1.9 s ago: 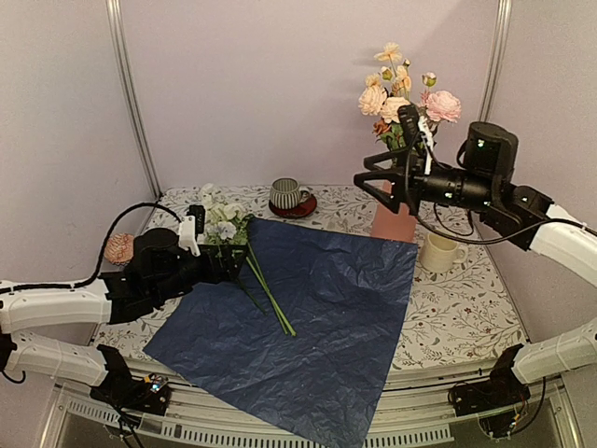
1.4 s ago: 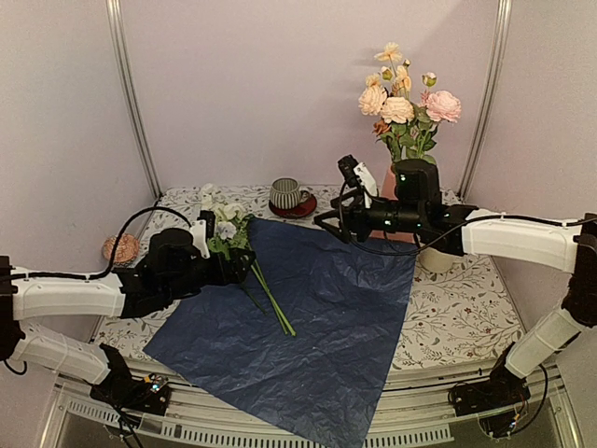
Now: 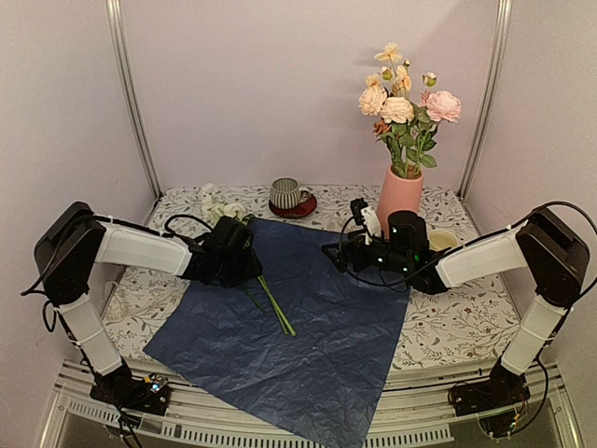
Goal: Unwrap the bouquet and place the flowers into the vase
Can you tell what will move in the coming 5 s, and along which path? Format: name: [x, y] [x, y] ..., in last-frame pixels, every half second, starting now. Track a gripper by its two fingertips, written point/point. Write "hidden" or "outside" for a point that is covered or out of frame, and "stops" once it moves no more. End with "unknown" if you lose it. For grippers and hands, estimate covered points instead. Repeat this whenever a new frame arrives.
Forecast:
white rose stem with leaves: [243, 250] [243, 250] [243, 250] [243, 250] [245, 249] [252, 248] [253, 230] [249, 207] [247, 187] [247, 176] [252, 173]
robot's left gripper: [246, 272]/[260, 266] [255, 271]/[264, 266] [256, 266]/[265, 262] [253, 265]/[262, 261] [257, 267]/[264, 264] [264, 266]/[265, 266] [257, 241]/[258, 240] [252, 227]/[253, 226] stops
robot's right gripper: [323, 248]/[348, 236] [323, 248]/[348, 236] [323, 249]/[347, 238] [323, 250]/[347, 238] [323, 250]/[347, 238] [323, 250]/[347, 238] [323, 250]/[347, 238] [323, 250]/[347, 238] [321, 238]/[341, 224] [315, 220]/[334, 206] [313, 227]/[323, 211]

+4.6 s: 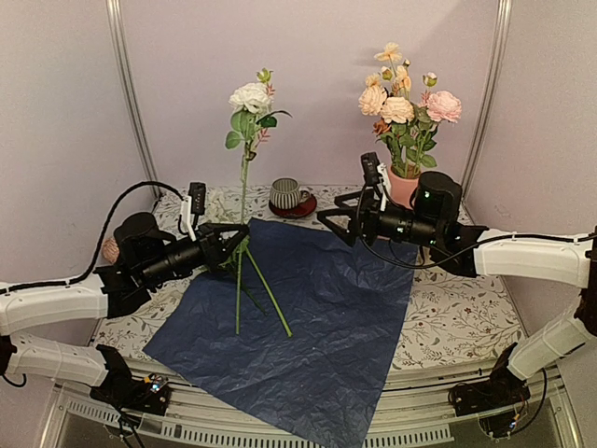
white rose stem with leaves: [247, 175] [254, 172] [267, 175] [281, 179] [289, 181] [289, 181] [298, 177] [317, 171] [347, 155] [402, 99] [453, 38]
robot's left gripper: [247, 228]/[247, 228] [253, 230]/[254, 230] [273, 244]/[273, 245] [276, 243]/[276, 243] [281, 248]/[281, 248] [281, 249]/[282, 249] [280, 245]/[283, 250] [273, 238]/[283, 256] [259, 234]/[276, 253] [250, 232]/[270, 250] [249, 232]/[269, 250]
robot's right gripper: [318, 217]/[334, 202] [305, 232]/[314, 215] [282, 228]/[287, 216] [276, 233]/[281, 225] [275, 230]/[278, 224] [276, 226]/[277, 225] [280, 224]/[281, 223] [298, 216]/[299, 215] [324, 206]/[325, 205] [374, 155]/[375, 155] [436, 76]/[438, 76]

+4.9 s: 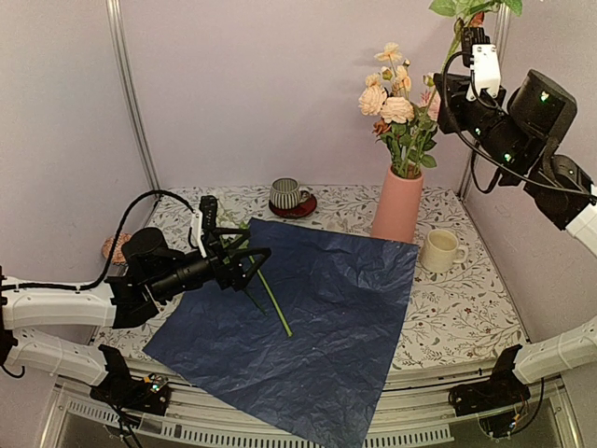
white rose stem with leaves: [454, 37] [441, 45] [436, 67] [433, 85] [433, 125] [434, 147] [437, 156] [439, 159] stops
robot's left gripper: [249, 232]/[269, 250] [249, 235]/[269, 253] [249, 235]/[269, 254] [249, 235]/[269, 254] [248, 237]/[269, 255] [248, 238]/[269, 256] [250, 241]/[271, 258] [256, 242]/[278, 259] [261, 242]/[283, 259] [257, 239]/[280, 256] [231, 241]/[255, 242]
robot's right gripper: [435, 77]/[436, 77] [429, 82]/[431, 82] [423, 98]/[424, 98] [419, 115]/[420, 114] [418, 146]/[421, 145] [400, 175]/[422, 174] [403, 157]/[424, 157] [403, 190]/[426, 191] [398, 218]/[427, 219] [388, 243]/[415, 241] [348, 265]/[372, 258]

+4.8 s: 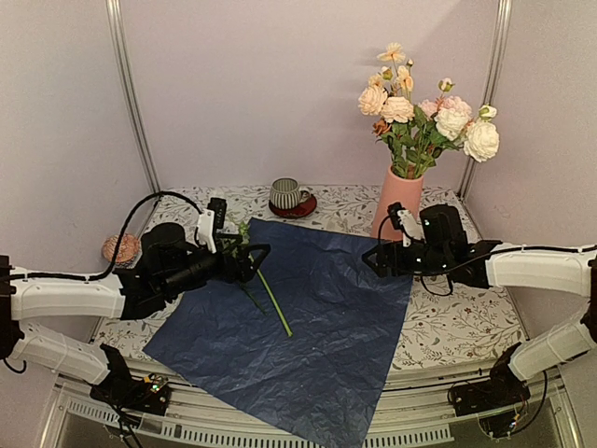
white poppy with long light green stem: [249, 254] [249, 254] [249, 254] [249, 254] [249, 254] [250, 254] [253, 245] [259, 227] [264, 209] [272, 184] [282, 163]
robot's left gripper: [241, 237]/[268, 246] [233, 261]/[251, 256] [253, 262]/[270, 255] [247, 269]/[263, 263] [255, 275]/[264, 271] [256, 277]/[260, 275] [257, 273]/[258, 272] [260, 246]/[260, 245] [264, 247]/[264, 247] [257, 245]/[257, 246] [263, 247]/[263, 247]
robot's right gripper: [363, 257]/[389, 252] [326, 256]/[348, 246] [335, 266]/[358, 254] [333, 259]/[356, 247] [332, 260]/[355, 247] [332, 260]/[354, 247] [331, 260]/[354, 247] [330, 260]/[353, 247] [329, 260]/[352, 247] [317, 248]/[333, 233] [289, 229]/[297, 211]

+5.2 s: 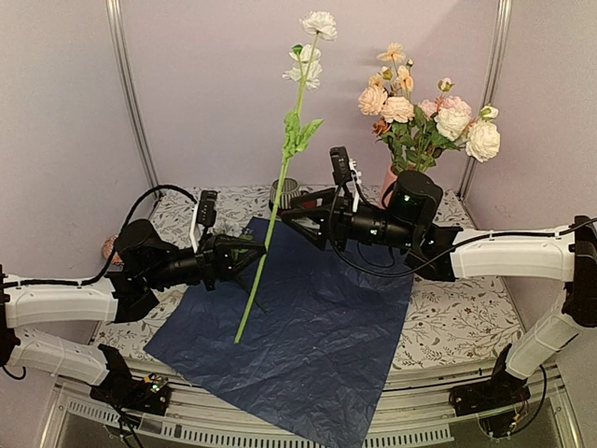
white poppy with long light green stem: [286, 157] [290, 154] [298, 154] [324, 148] [384, 87] [419, 22] [419, 15] [420, 91] [422, 120] [421, 133] [393, 138]
robot's left gripper: [264, 247]/[264, 247] [266, 250]/[266, 250] [268, 251]/[268, 255] [268, 245]/[271, 265] [261, 238]/[266, 259] [260, 238]/[265, 259] [259, 238]/[265, 259] [260, 239]/[265, 260] [259, 239]/[265, 260] [258, 238]/[266, 258] [246, 239]/[264, 250]
robot's right gripper: [282, 217]/[290, 204] [278, 201]/[282, 193] [280, 196]/[280, 195] [320, 200]/[321, 200] [381, 152]/[382, 152] [413, 80]/[415, 80] [417, 59]/[418, 59] [413, 124]/[415, 124] [392, 154]/[417, 154] [389, 187]/[415, 187] [368, 237]/[392, 230]

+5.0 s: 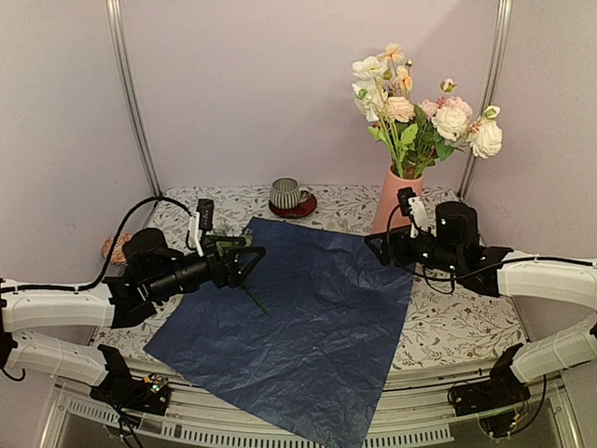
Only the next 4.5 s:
pale blue flower bunch with dark stem: [225, 254] [225, 254] [225, 254] [225, 254] [225, 254] [225, 254] [225, 254] [228, 251] [234, 234] [243, 201]
robot's left gripper: [244, 240]/[264, 249] [227, 247]/[253, 245] [216, 256]/[244, 249] [220, 273]/[244, 263] [225, 282]/[245, 272] [230, 283]/[247, 273] [237, 282]/[248, 277] [243, 276]/[243, 276] [238, 254]/[239, 254] [247, 239]/[247, 239]
robot's right gripper: [366, 239]/[390, 232] [331, 246]/[352, 233] [325, 262]/[345, 249] [318, 267]/[339, 251] [314, 267]/[335, 249] [313, 267]/[335, 249] [313, 269]/[335, 250] [313, 269]/[335, 251] [312, 269]/[334, 251] [315, 254]/[338, 234]

